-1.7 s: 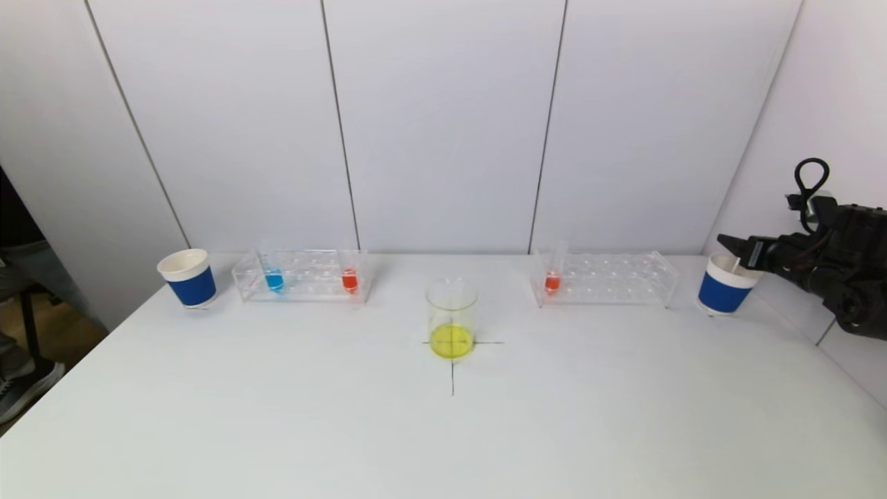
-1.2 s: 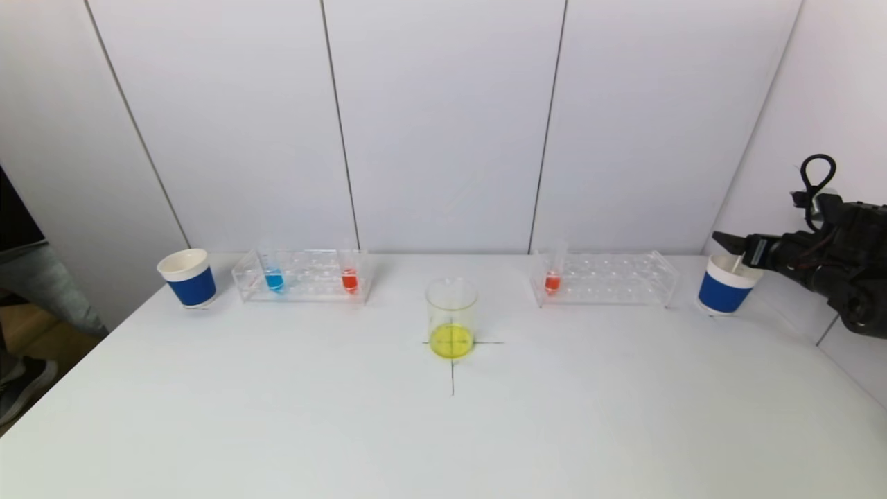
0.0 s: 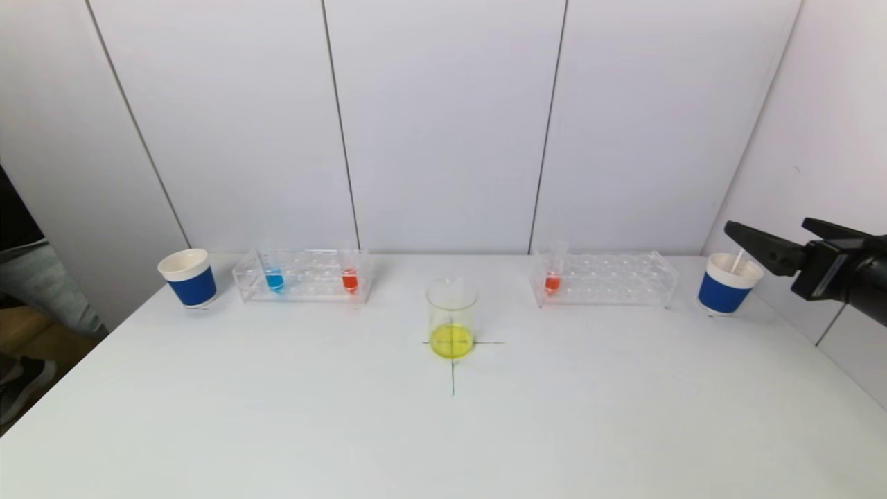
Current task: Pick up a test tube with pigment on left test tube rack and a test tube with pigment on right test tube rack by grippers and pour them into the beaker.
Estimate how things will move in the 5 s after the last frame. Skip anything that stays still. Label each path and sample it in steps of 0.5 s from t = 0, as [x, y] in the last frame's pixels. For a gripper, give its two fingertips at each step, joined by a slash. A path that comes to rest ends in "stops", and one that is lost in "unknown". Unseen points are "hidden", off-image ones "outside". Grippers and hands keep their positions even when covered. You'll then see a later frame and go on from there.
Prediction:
robot's right gripper: [738, 216]/[813, 218] [819, 261]/outside outside outside outside outside outside stops

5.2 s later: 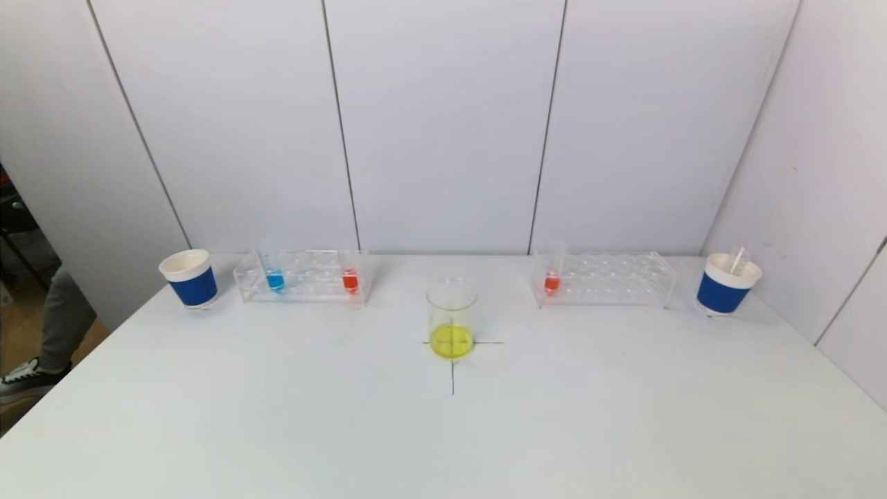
robot's left gripper: outside outside/[99, 244] [101, 231]/[189, 235] [167, 248]/[237, 248] [207, 254]/[267, 254] [219, 257]/[274, 257] [228, 252]/[280, 252] [234, 247]/[285, 247] [238, 245]/[288, 245] stops

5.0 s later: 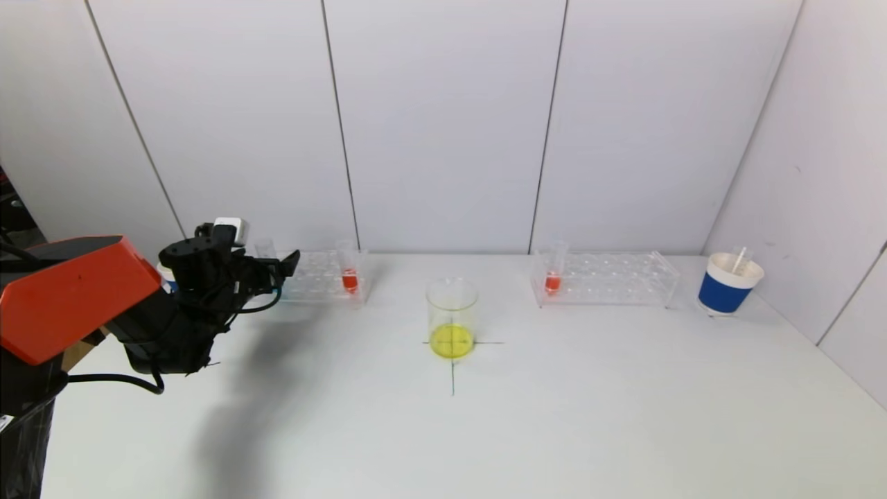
test tube with blue pigment: [272, 268] [272, 268] [272, 268] [272, 268] [271, 266] [269, 261] [264, 250] [261, 234] [266, 209] [285, 182] [323, 162]
robot's left gripper: [242, 247]/[291, 247] [243, 247]/[292, 247] [253, 247]/[286, 248] [264, 247]/[275, 247] [263, 246]/[275, 246] [260, 241]/[272, 241] [256, 232]/[268, 231] [252, 214]/[264, 213] [253, 185]/[266, 184] [277, 156]/[290, 156] [318, 135]/[331, 136]

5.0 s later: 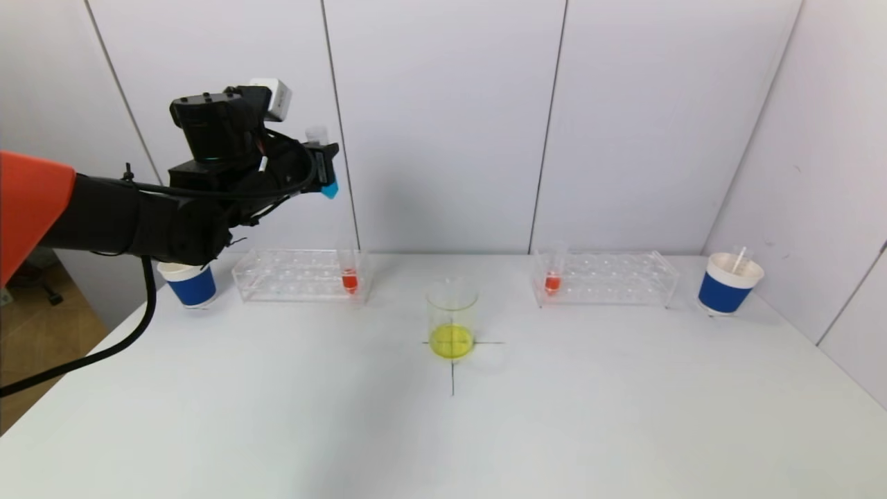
test tube with blue pigment: [323, 162] [378, 159] [419, 166] [437, 176] [437, 182] [429, 185] [423, 190] [426, 198] [426, 202] [426, 209] [429, 218]
robot's left gripper: [318, 135]/[331, 136] [379, 128]/[392, 131] [423, 137]/[435, 143] [444, 150]/[454, 158] [445, 156]/[454, 168] [439, 165]/[445, 178] [437, 172]/[442, 187] [441, 182]/[444, 197] [442, 186]/[445, 201] [439, 189]/[443, 204] [442, 201]/[444, 215]

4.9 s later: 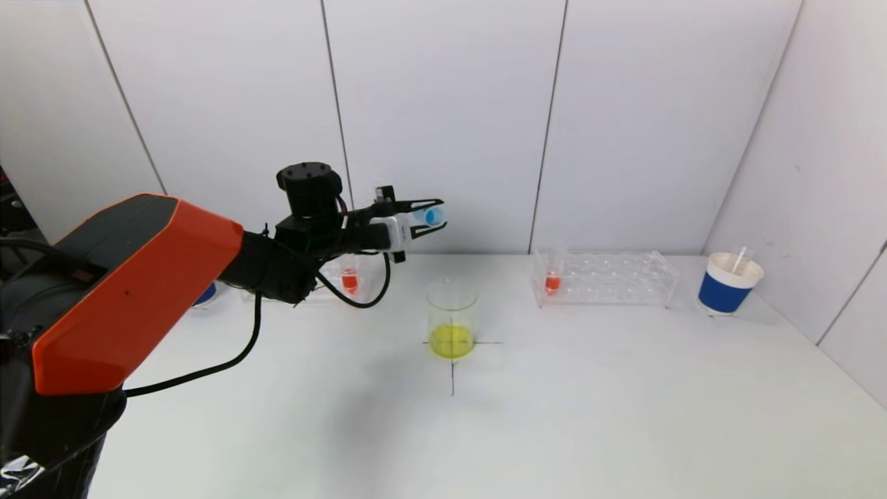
robot's left gripper: [441, 198]/[444, 212] [444, 205]/[446, 219] [444, 207]/[446, 221] [445, 211]/[445, 224] [445, 216]/[446, 229] [447, 217]/[448, 230] [448, 215]/[447, 228] [448, 212]/[447, 224] [448, 209]/[447, 221] [450, 205]/[449, 217] [453, 204]/[451, 215]

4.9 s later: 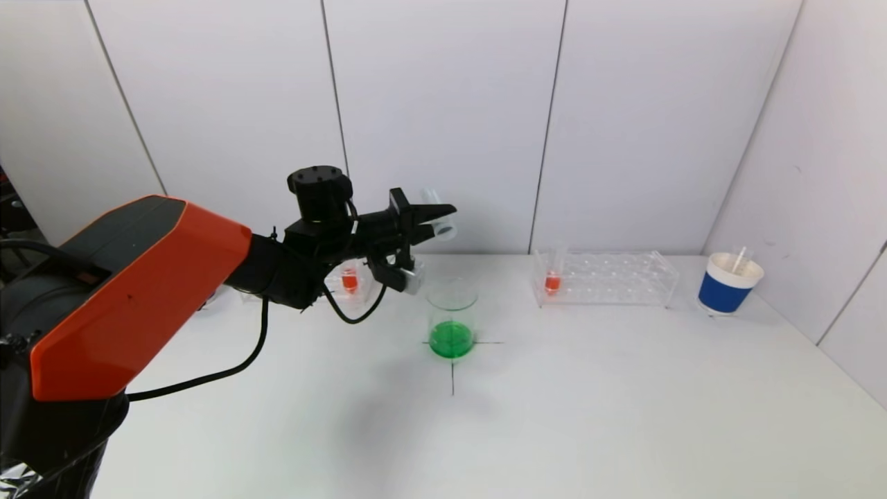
test tube with blue pigment: [439, 216] [439, 214] [437, 206] [435, 205] [425, 195] [411, 182] [395, 170] [375, 168] [353, 167] [303, 152] [238, 150]
robot's left gripper: [453, 204]/[451, 215] [453, 202]/[451, 213] [452, 194]/[449, 205] [451, 194]/[448, 205] [441, 177]/[442, 190] [427, 154]/[432, 167] [405, 145]/[414, 157] [378, 144]/[389, 154] [353, 139]/[367, 146] [299, 120]/[314, 125] [228, 120]/[244, 123]

